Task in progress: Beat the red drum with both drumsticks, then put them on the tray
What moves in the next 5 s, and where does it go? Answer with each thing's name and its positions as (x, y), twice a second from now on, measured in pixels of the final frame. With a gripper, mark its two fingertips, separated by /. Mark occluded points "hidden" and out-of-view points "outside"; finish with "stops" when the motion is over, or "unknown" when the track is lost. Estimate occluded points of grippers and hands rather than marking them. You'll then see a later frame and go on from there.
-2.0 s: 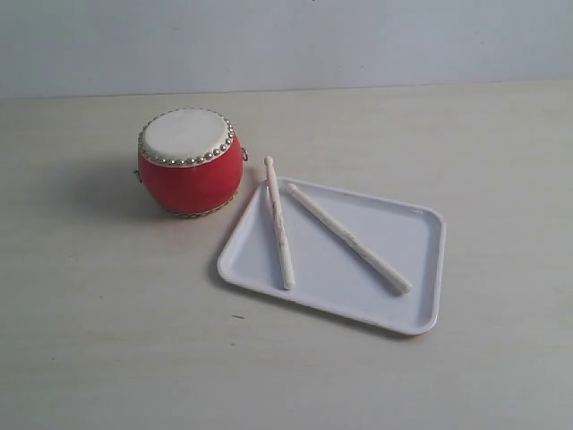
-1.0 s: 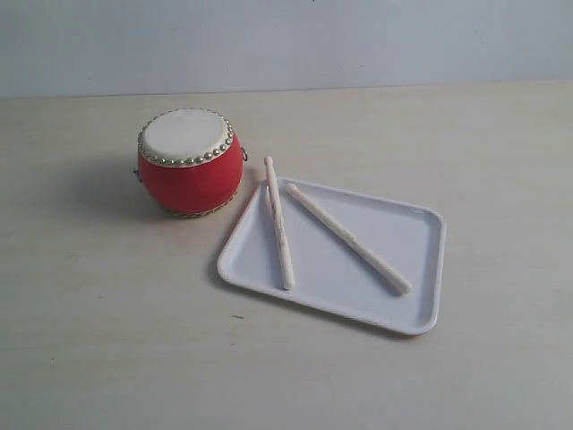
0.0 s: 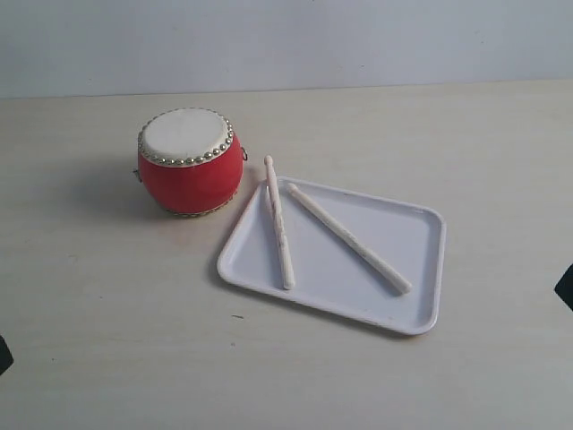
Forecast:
robot's left gripper: (14, 354)/(14, 355) (15, 355)/(15, 356) (15, 355)/(15, 356) (14, 355)/(15, 356) outside outside outside outside outside stops

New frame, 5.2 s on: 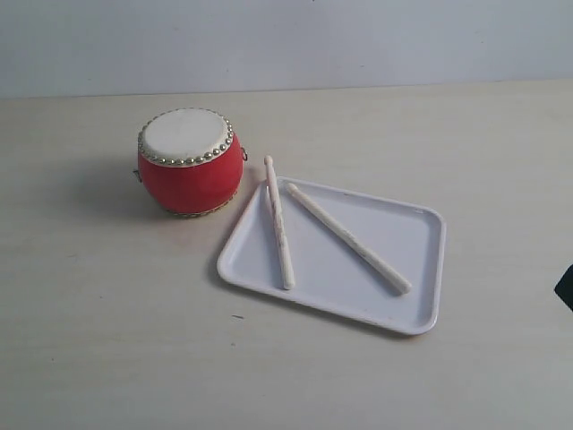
robot's right gripper: (550, 285)/(550, 285) (551, 286)/(551, 285) (570, 282)/(570, 281) outside outside (571, 289)/(571, 288) outside outside stops

